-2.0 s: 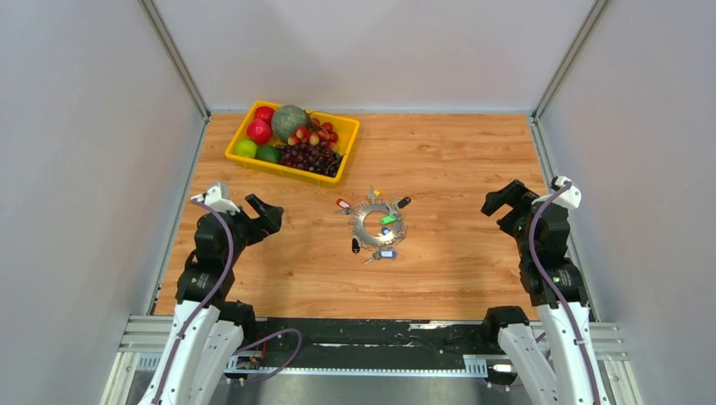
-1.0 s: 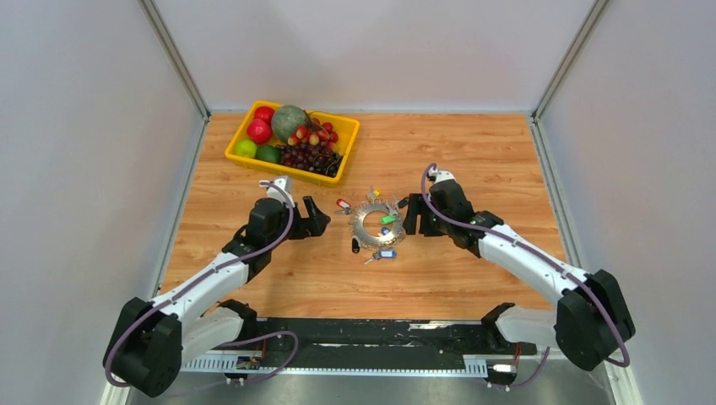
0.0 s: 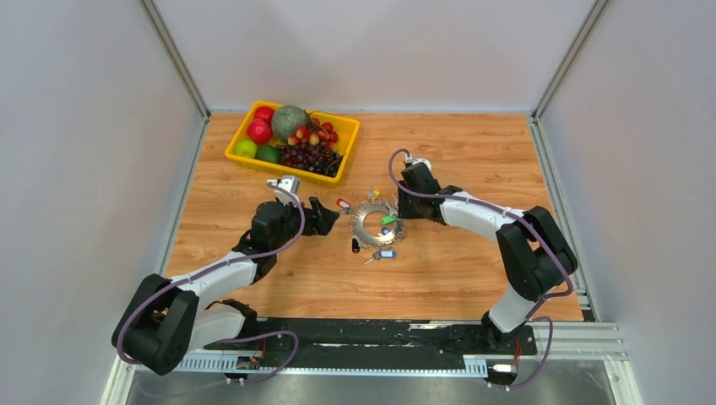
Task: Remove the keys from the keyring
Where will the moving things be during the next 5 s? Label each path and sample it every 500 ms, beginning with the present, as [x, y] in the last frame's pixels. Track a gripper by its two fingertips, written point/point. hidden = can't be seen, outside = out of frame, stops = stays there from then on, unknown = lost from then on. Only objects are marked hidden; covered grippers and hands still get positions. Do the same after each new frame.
large metal keyring with tagged keys: [377, 224] [377, 224] [367, 228] [366, 227] [372, 228] [371, 238] stops
robot's left gripper: [315, 211]/[338, 213] [318, 213]/[340, 216] [320, 216]/[341, 219] [322, 216]/[343, 220] [321, 215]/[342, 218] [320, 216]/[342, 219] [332, 225]/[349, 226] [349, 225]/[354, 225] [352, 231]/[352, 231] [356, 225]/[356, 225] [357, 225]/[357, 225]
robot's right gripper: [401, 212]/[410, 211] [400, 217]/[408, 216] [389, 220]/[389, 220] [390, 212]/[390, 212] [397, 214]/[397, 214] [395, 232]/[413, 232] [393, 248]/[407, 254] [382, 245]/[391, 250] [385, 235]/[396, 238] [386, 233]/[404, 234] [360, 237]/[373, 229]

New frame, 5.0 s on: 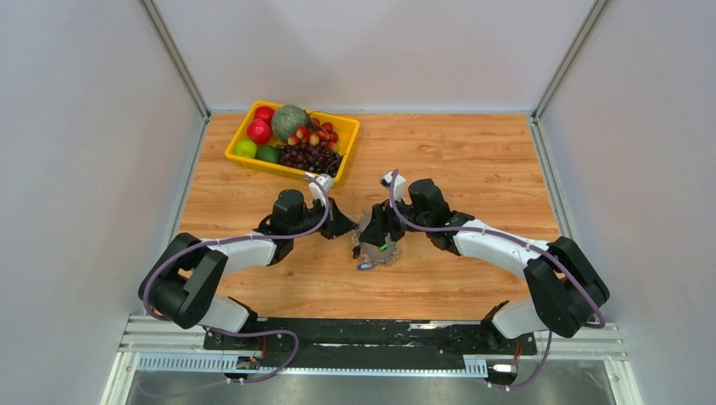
large metal keyring with tagged keys: [377, 239] [378, 241] [377, 236] [381, 223] [380, 208] [375, 214] [370, 219] [366, 223] [365, 222] [366, 232] [365, 264]
robot's left gripper: [358, 225]/[358, 225] [358, 226]/[358, 226] [350, 223]/[357, 228] [337, 213]/[352, 225] [344, 224]/[355, 242] [352, 228]/[360, 253] [358, 235]/[362, 256] [360, 240]/[363, 257] [360, 242]/[362, 252] [361, 245]/[361, 246] [362, 246]/[362, 246]
robot's right gripper: [359, 238]/[372, 229] [353, 252]/[364, 243] [358, 248]/[363, 244] [365, 233]/[370, 229] [366, 225]/[371, 219] [364, 238]/[368, 231] [361, 242]/[364, 234] [359, 245]/[362, 237] [360, 243]/[363, 236] [360, 243]/[363, 235] [360, 241]/[373, 222]

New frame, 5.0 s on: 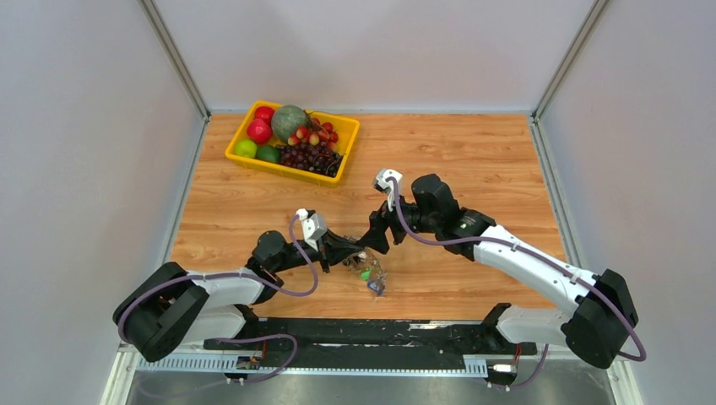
large metal keyring with tagged keys: [365, 264] [367, 230] [340, 238] [330, 228] [338, 230] [348, 240] [341, 236] [341, 231] [338, 236] stops
robot's left gripper: [362, 246]/[362, 246] [357, 220]/[357, 220] [325, 212]/[325, 212] [322, 210]/[322, 210] [324, 213]/[324, 213] [328, 215]/[328, 215] [328, 216]/[328, 216] [329, 218]/[329, 218] [328, 220]/[328, 220] [325, 218]/[325, 218] [326, 225]/[326, 225]
robot's right gripper: [360, 241]/[373, 222] [373, 236]/[391, 216] [370, 232]/[385, 215] [363, 229]/[375, 211] [360, 229]/[365, 215] [347, 231]/[349, 219] [343, 224]/[345, 213] [336, 221]/[337, 219] [335, 221]/[335, 221] [344, 216]/[344, 216] [345, 225]/[349, 214]

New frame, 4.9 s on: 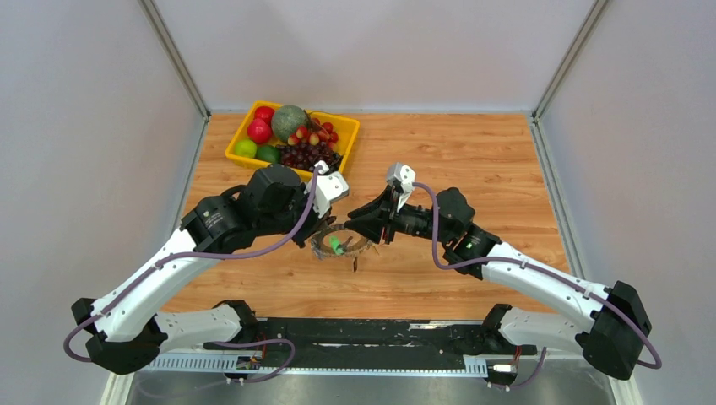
large metal keyring with tagged keys: [341, 241] [337, 238] [334, 239] [334, 239] [344, 237] [347, 232] [348, 235] [349, 233] [356, 234] [356, 241] [351, 244]
robot's left gripper: [326, 225]/[326, 225] [326, 225]/[326, 225] [327, 224]/[327, 224] [325, 223]/[325, 223] [330, 229]/[330, 229] [334, 228]/[334, 228] [334, 225]/[334, 225] [339, 221]/[339, 221] [347, 225]/[347, 225] [343, 230]/[343, 230] [338, 230]/[338, 230]
robot's right gripper: [345, 223]/[348, 215] [342, 225]/[344, 216] [335, 229]/[337, 222] [334, 223]/[334, 223] [344, 218]/[344, 218] [349, 207]/[349, 207] [352, 212]/[352, 212] [356, 209]/[356, 209] [362, 208]/[362, 208] [355, 209]/[355, 209] [348, 212]/[348, 212]

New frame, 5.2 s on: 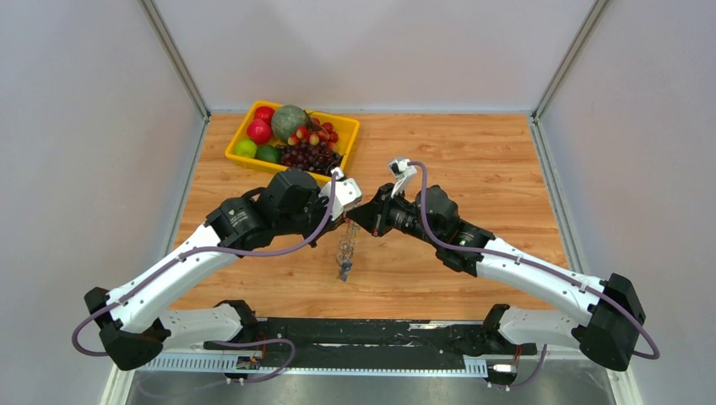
large metal keyring with tagged keys: [348, 245] [351, 248] [359, 253] [360, 254] [356, 256] [350, 255] [344, 246] [348, 250] stops
robot's right gripper: [348, 213]/[348, 213] [348, 215]/[348, 215] [353, 218]/[353, 218] [357, 221]/[357, 221] [359, 229]/[364, 222] [362, 238]/[366, 220] [353, 236]/[355, 220] [347, 234]/[348, 222] [344, 236]/[344, 230] [344, 233]/[344, 233] [346, 224]/[346, 224]

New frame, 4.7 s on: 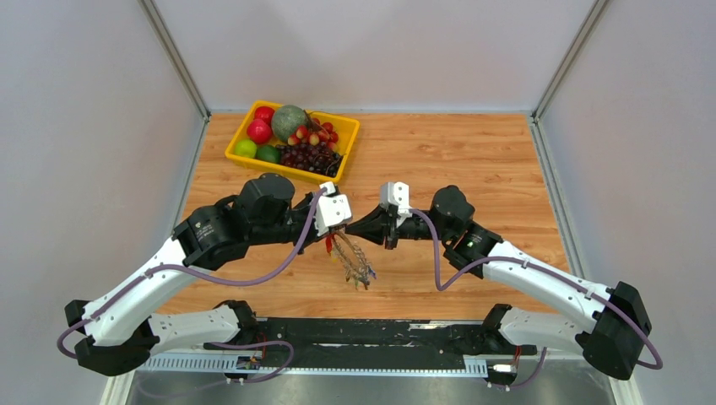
large metal keyring with tagged keys: [351, 258] [354, 248] [351, 243] [346, 242] [344, 242] [340, 241] stops
robot's right gripper: [345, 230]/[345, 230] [351, 220]/[351, 220] [353, 218]/[353, 218] [352, 226]/[352, 224] [349, 227]/[352, 215] [345, 230]/[347, 217] [342, 229]/[342, 217] [341, 228]/[341, 219] [340, 223]/[340, 223] [338, 219]/[338, 219] [333, 220]/[333, 220]

